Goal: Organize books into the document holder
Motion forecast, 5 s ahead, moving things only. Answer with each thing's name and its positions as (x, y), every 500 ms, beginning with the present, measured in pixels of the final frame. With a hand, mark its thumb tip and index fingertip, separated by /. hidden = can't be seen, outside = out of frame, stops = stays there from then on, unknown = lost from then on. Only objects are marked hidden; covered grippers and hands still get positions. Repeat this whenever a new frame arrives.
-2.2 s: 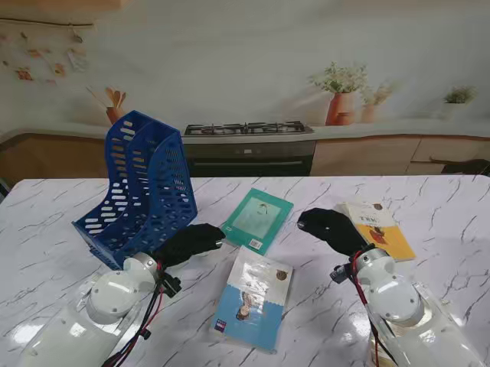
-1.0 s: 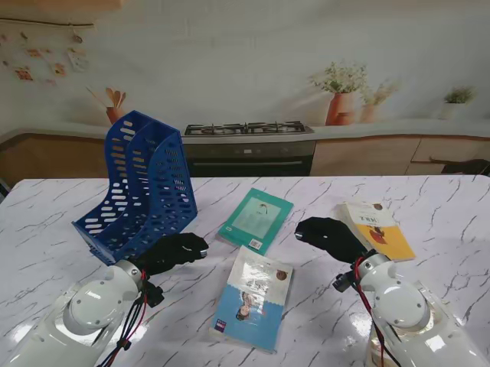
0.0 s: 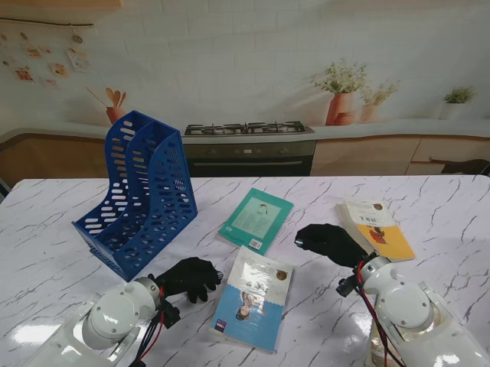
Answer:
blue and white book: (253, 298) (263, 300) (268, 302) (269, 302) (269, 302) (270, 302) (271, 301) (271, 299) (263, 297) (255, 296) (252, 295)
left hand: (220, 275)/(217, 281) (236, 284)/(231, 294) (236, 289)/(232, 296) (237, 282)/(233, 290) (241, 271)/(233, 282) (246, 266)/(238, 280) (247, 267)/(238, 283) (247, 268)/(239, 286) (249, 270)/(241, 284) (250, 273)/(244, 282) (249, 274)/(244, 281)
right hand: (297, 242)/(299, 234) (300, 243)/(301, 235) (301, 245)/(303, 237) (299, 255)/(305, 253) (295, 267)/(307, 274) (290, 269)/(303, 281) (288, 262)/(300, 277) (287, 256)/(297, 273) (283, 258)/(289, 273) (278, 259)/(281, 273) (276, 260)/(277, 273)

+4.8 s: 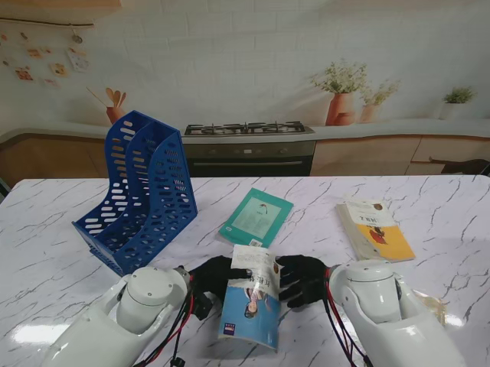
blue and white book: (252, 295) (251, 295) (267, 307) (271, 301) (279, 286) (283, 272) (284, 261) (285, 251) (284, 249) (282, 248) (277, 249)
left hand: (250, 274)/(245, 281) (249, 274)/(243, 281) (243, 280)/(242, 273) (239, 279)/(238, 270) (231, 266)/(231, 251) (235, 249)/(237, 230) (249, 234)/(255, 214) (263, 219)/(273, 197) (264, 225)/(269, 201) stops
right hand: (276, 260)/(277, 273) (276, 261)/(276, 274) (276, 276)/(282, 281) (276, 268)/(285, 268) (278, 253)/(288, 245) (279, 241)/(288, 226) (278, 232)/(285, 212) (276, 223)/(283, 199) (273, 222)/(279, 197) (271, 221)/(277, 196) (278, 212)/(281, 193)

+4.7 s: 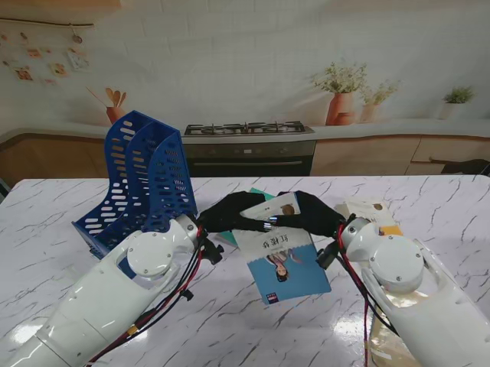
blue and white book: (281, 248) (274, 249) (255, 238) (216, 211) (172, 191) (143, 182) (116, 172) (90, 166) (78, 165) (81, 167) (89, 172)
left hand: (269, 226)/(269, 203) (264, 228)/(264, 204) (247, 218)/(248, 194) (211, 193)/(211, 168) (168, 171)/(161, 146) (138, 160)/(129, 137) (112, 150)/(100, 126) (86, 143)/(73, 120) (73, 141)/(60, 120) (78, 144)/(66, 125) (89, 150)/(78, 131)
right hand: (270, 220)/(277, 196) (284, 205)/(284, 190) (296, 198)/(293, 188) (304, 200)/(301, 191) (304, 201)/(301, 193) (301, 201)/(298, 193) (299, 201)/(296, 192) stops

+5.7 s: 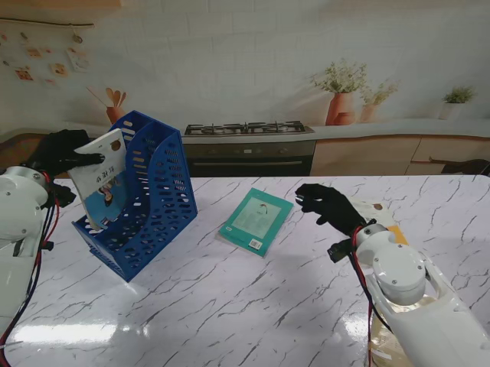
blue and white book: (100, 178) (99, 184) (102, 191) (107, 201) (109, 207) (108, 208) stops
left hand: (103, 158)/(94, 140) (101, 165)/(94, 146) (103, 172)/(96, 154) (108, 184)/(101, 167) (112, 193)/(104, 174) (112, 195)/(103, 176) (109, 190)/(101, 172) (103, 175)/(95, 158) (114, 159)/(105, 138) (161, 151)/(155, 124) (219, 171)/(222, 139)
right hand: (298, 199)/(296, 192) (297, 200)/(295, 193) (296, 200)/(294, 194) (296, 200)/(293, 194) (296, 200)/(293, 195) (296, 201)/(293, 195) (296, 201)/(294, 196) (297, 201)/(295, 196) (300, 201)/(297, 196) (304, 202)/(302, 196) (312, 206)/(309, 199)

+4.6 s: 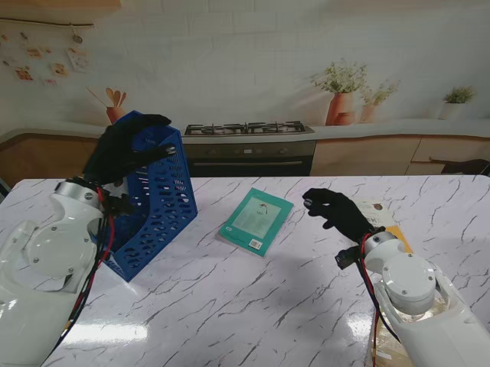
glossy tan book: (408, 331) (408, 331) (408, 331) (408, 331) (408, 331) (408, 331) (408, 331) (408, 331) (406, 335) (400, 346) (397, 352)
left hand: (174, 150)/(170, 122) (230, 176)/(235, 144) (253, 213)/(263, 190) (251, 232)/(261, 212) (244, 241)/(253, 224) (240, 242)/(247, 227) (240, 240)/(248, 226) (241, 238)/(249, 225) (241, 236)/(249, 224) stops
right hand: (305, 203)/(303, 196) (313, 206)/(311, 200) (322, 210)/(320, 203) (331, 218)/(329, 210) (336, 225)/(334, 218) (345, 245)/(347, 237) (353, 267)/(356, 260) (362, 291)/(365, 285) (366, 307)/(369, 301) (363, 312)/(363, 304) (350, 305)/(348, 296)

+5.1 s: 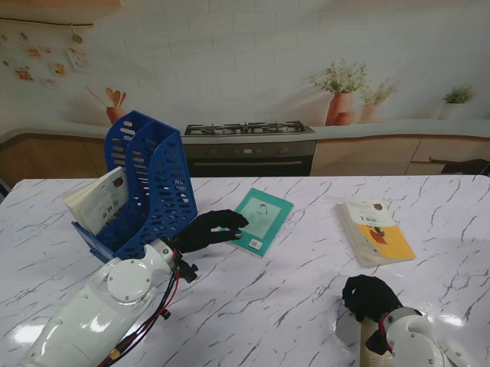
glossy tan book: (397, 352) (397, 352) (397, 352) (397, 352) (397, 352) (397, 352) (395, 352) (376, 347) (335, 321) (309, 298) (302, 287)
right hand: (346, 303)/(344, 293) (367, 314)/(369, 309) (371, 325)/(376, 329) (352, 306)/(359, 309) (356, 299)/(360, 306) (372, 312)/(379, 324) (382, 320)/(392, 337) (365, 307)/(376, 329) (330, 281)/(338, 302) (303, 260)/(311, 276) (295, 251)/(304, 265)

